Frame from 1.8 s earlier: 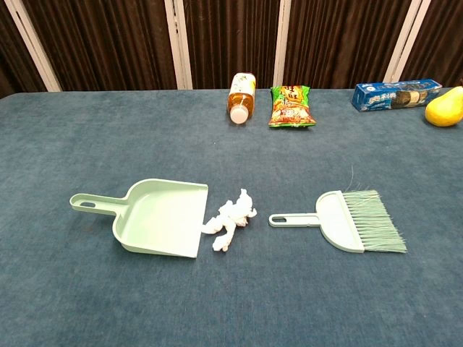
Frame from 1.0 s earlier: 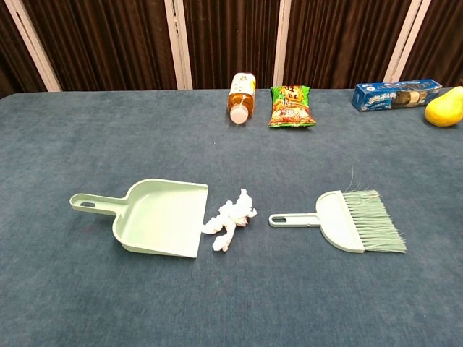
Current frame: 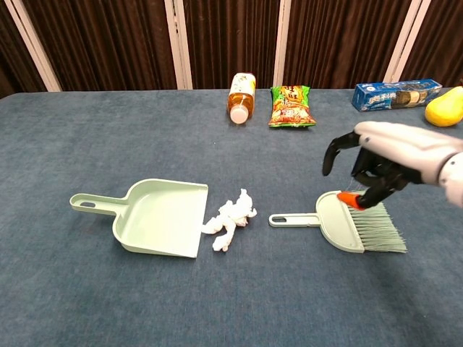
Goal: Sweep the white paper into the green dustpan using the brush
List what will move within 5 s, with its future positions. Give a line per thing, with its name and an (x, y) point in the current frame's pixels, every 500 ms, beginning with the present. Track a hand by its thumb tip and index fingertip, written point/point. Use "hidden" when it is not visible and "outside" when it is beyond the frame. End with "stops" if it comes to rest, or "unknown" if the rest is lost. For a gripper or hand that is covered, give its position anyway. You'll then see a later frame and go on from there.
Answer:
green hand brush: (346, 221) (346, 221) (346, 221) (346, 221) (344, 220) (335, 210) (325, 181) (330, 155) (338, 143) (342, 144) (344, 148)
left robot hand: outside outside outside outside outside outside outside outside (40, 196)/(68, 158) (74, 216)/(93, 192) (91, 217)/(107, 194)
right robot hand: (339, 195)/(326, 173) (320, 214)/(311, 194) (307, 227)/(300, 208) (303, 230)/(298, 213) (304, 224)/(298, 212) (303, 196)/(296, 185) (315, 152)/(307, 144) (334, 123)/(325, 116) (349, 109)/(338, 104) (353, 109)/(343, 106) (354, 116)/(344, 110)

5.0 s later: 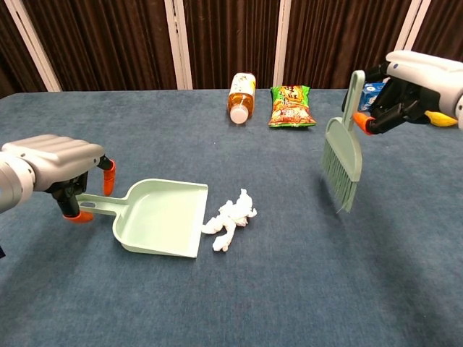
green hand brush: (344, 148) (345, 149) (324, 171) (296, 195) (243, 190) (250, 162) (283, 174) (274, 207) (263, 213) (227, 214) (206, 168)
green dustpan: (153, 216) (162, 218) (165, 221) (175, 223) (183, 223) (186, 223) (190, 221) (194, 223) (196, 224) stops
crumpled white paper: (230, 219) (230, 219) (231, 219) (234, 219) (219, 226) (209, 227) (212, 225) (216, 226) (218, 228) (206, 233) (203, 231)
left robot hand: (91, 217)/(107, 194) (105, 215)/(115, 197) (106, 216)/(116, 198) (117, 220)/(126, 202) (125, 221)/(134, 204) (129, 221)/(137, 203) (133, 222)/(140, 204) (136, 226)/(143, 207) (138, 227)/(145, 208) stops
right robot hand: (354, 116)/(344, 110) (353, 115)/(343, 110) (332, 137)/(321, 131) (290, 167)/(284, 156) (233, 155)/(230, 147) (241, 125)/(237, 118) (277, 139)/(271, 130) (271, 173)/(267, 163) (245, 181)/(239, 173) (212, 174)/(208, 166) (196, 117)/(194, 117)

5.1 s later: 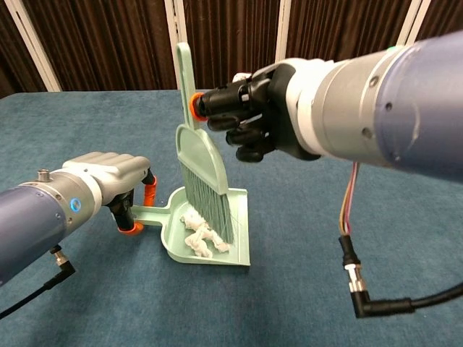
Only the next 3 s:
green hand brush: (203, 156) (245, 147) (298, 126) (373, 117) (415, 228) stops
left robot hand: (141, 227)/(148, 207) (144, 239)/(153, 206) (128, 203)/(150, 148) (68, 165)/(90, 100) (19, 173)/(47, 80) outside outside
right robot hand: (193, 103)/(192, 106) (238, 96)/(237, 100) (299, 80)/(296, 80) (388, 72)/(389, 58) (438, 105)/(428, 101) outside outside

